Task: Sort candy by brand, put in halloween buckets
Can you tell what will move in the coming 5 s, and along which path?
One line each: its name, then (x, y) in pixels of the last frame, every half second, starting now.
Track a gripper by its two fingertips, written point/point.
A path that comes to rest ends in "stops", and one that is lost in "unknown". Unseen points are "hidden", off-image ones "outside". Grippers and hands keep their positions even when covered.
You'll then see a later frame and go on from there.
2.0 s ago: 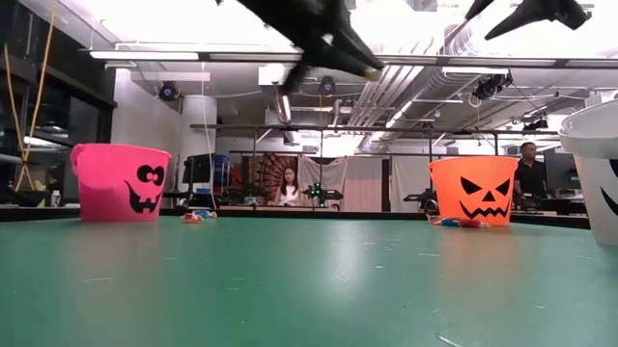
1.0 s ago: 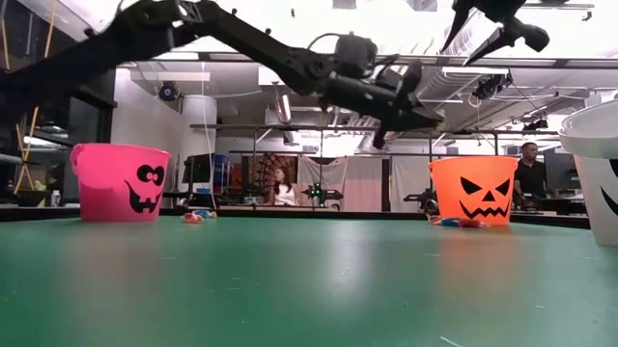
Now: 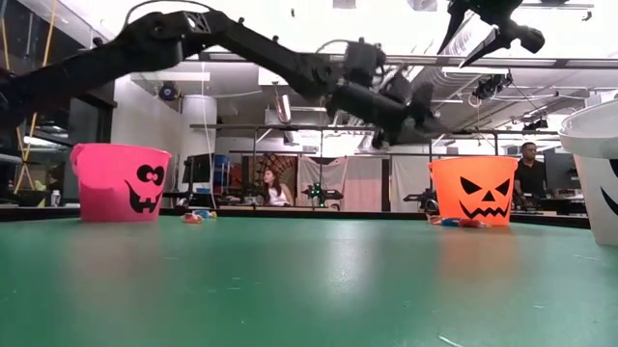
pink wrapped candy: (191, 219) (191, 219) (191, 219) (191, 219) (191, 219) (221, 208) (363, 100) (383, 217) stops
robot's left gripper: (432, 138)/(448, 127) (404, 129)/(416, 111) (316, 134)/(324, 121) (211, 201)/(197, 205) (204, 211)/(189, 214) (219, 210)/(218, 210) (361, 105)/(361, 104) (434, 120)/(434, 120) (385, 145)/(389, 143) (360, 179)/(371, 174) (321, 69)/(321, 68)
robot's right gripper: (439, 55)/(459, 68) (436, 47)/(455, 60) (444, 38)/(462, 51) (444, 39)/(463, 51) (444, 39)/(463, 51) (444, 40)/(463, 51) (433, 17)/(449, 33) (432, 13)/(447, 30) (430, 13)/(445, 30) (427, 13)/(442, 30) (379, 52)/(392, 68)

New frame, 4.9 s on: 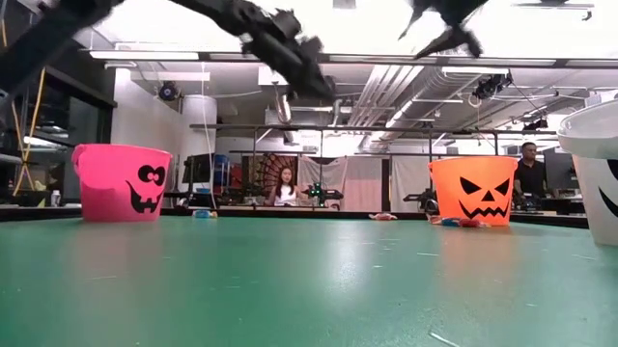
pink wrapped candy: (383, 217) (383, 217) (383, 217) (383, 217) (385, 217) (385, 209) (383, 170) (405, 139) (482, 146) hidden hidden
robot's left gripper: (333, 97)/(334, 95) outside (252, 5)/(252, 5) (251, 10)/(251, 10) (250, 14)/(250, 14) (253, 20)/(253, 20) (251, 23)/(251, 23) (248, 27)/(248, 27) (261, 46)/(261, 45) (254, 96)/(263, 91) (216, 174)/(219, 176)
robot's right gripper: (397, 44)/(411, 60) (354, 120)/(355, 121) (370, 185)/(370, 185) (371, 212)/(379, 211) (373, 216)/(392, 215) (376, 222)/(390, 220) (385, 207)/(385, 207) (398, 124)/(398, 124) (475, 143)/(475, 143) (450, 150)/(474, 154) (422, 130)/(446, 142)

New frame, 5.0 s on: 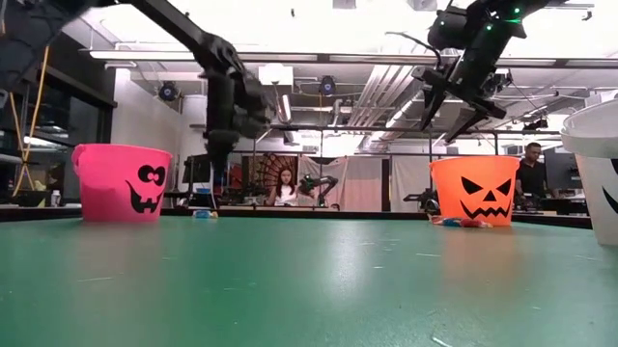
blue wrapped candy: (204, 214) (204, 214) (206, 214) (277, 146) (382, 98) (444, 118) (468, 135) hidden hidden hidden hidden
robot's left gripper: (216, 174)/(219, 176) (203, 207)/(204, 210) (201, 217)/(202, 218) (278, 150)/(279, 150) (393, 83)/(394, 82) (448, 122)/(449, 121) (458, 136)/(467, 133) (424, 122)/(439, 113) (376, 86)/(385, 66) (295, 82)/(304, 56) outside/(3, 69)
robot's right gripper: (422, 130)/(446, 142) (422, 130)/(446, 142) (422, 130)/(446, 142) (390, 76)/(406, 97) (390, 18)/(398, 43) (390, 18)/(398, 43) (390, 19)/(398, 44) (390, 19)/(398, 44) (387, 15)/(393, 42) (383, 8)/(387, 40) (384, 21)/(390, 52)

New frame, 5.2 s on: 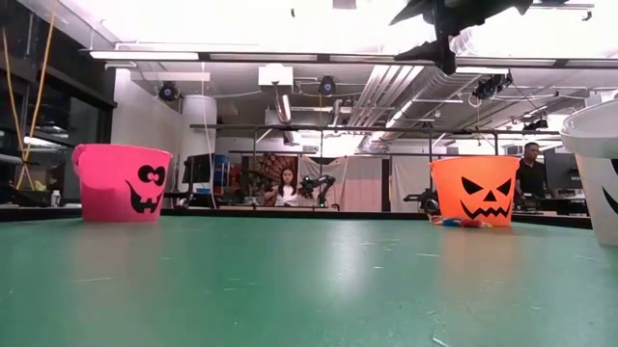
pink wrapped candy: hidden hidden hidden hidden (212, 96) (368, 108) (433, 125) (441, 133) hidden hidden hidden
robot's left gripper: outside outside outside outside (239, 91)/(241, 90) (378, 108)/(379, 107) (440, 115)/(441, 114) (444, 127)/(456, 120) (392, 119)/(402, 106) (353, 65)/(353, 63) (300, 74)/(300, 74)
robot's right gripper: (386, 28)/(394, 58) (389, 33)/(396, 62) (389, 33)/(396, 63) (388, 33)/(396, 63) (379, 11)/(386, 42) outside/(384, 7) outside/(385, 9) outside/(389, 14) outside/(388, 13) outside/(384, 21) (377, 9)/(381, 38)

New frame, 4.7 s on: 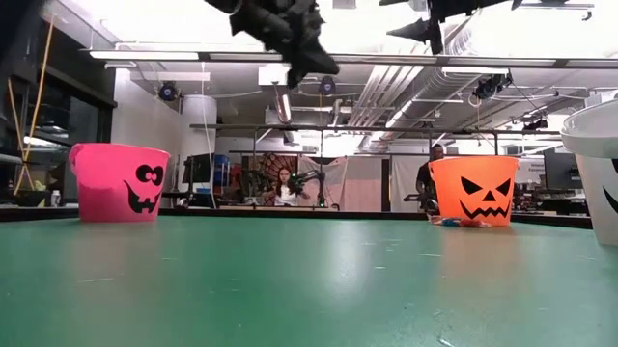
red wrapped candy: (472, 224) (472, 224) (472, 224) (472, 224) (472, 224) (469, 224) (416, 167) (459, 136) hidden hidden hidden
robot's left gripper: (338, 71)/(338, 71) (286, 63)/(286, 63) (280, 65)/(280, 65) (280, 64)/(280, 64) (280, 66)/(280, 66) stops
robot's right gripper: (379, 6)/(385, 33) (388, 53)/(397, 78) (489, 174)/(510, 171) (465, 222)/(494, 215) (452, 222)/(483, 217) (465, 233)/(486, 230) (424, 187)/(424, 187) (463, 126)/(463, 126) (472, 150)/(478, 151) (448, 99)/(461, 118) outside/(520, 23)

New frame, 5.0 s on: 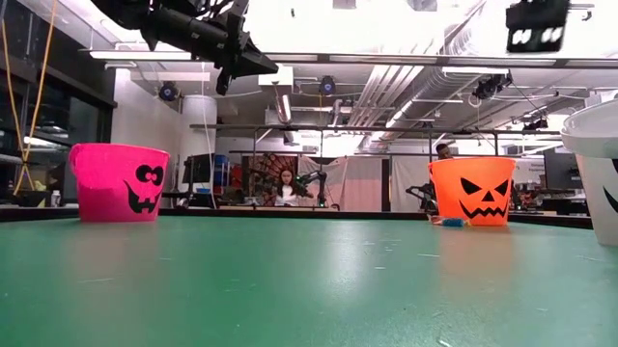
robot's left gripper: (279, 70)/(279, 70) (280, 67)/(280, 67) (284, 39)/(284, 39) outside outside (290, 31)/(290, 31) (275, 72)/(275, 72) stops
robot's right gripper: outside/(520, 23) outside outside outside outside outside (467, 67)/(469, 66) (473, 142)/(482, 143) (436, 117)/(459, 126) (420, 155)/(444, 161) (441, 219)/(461, 211)

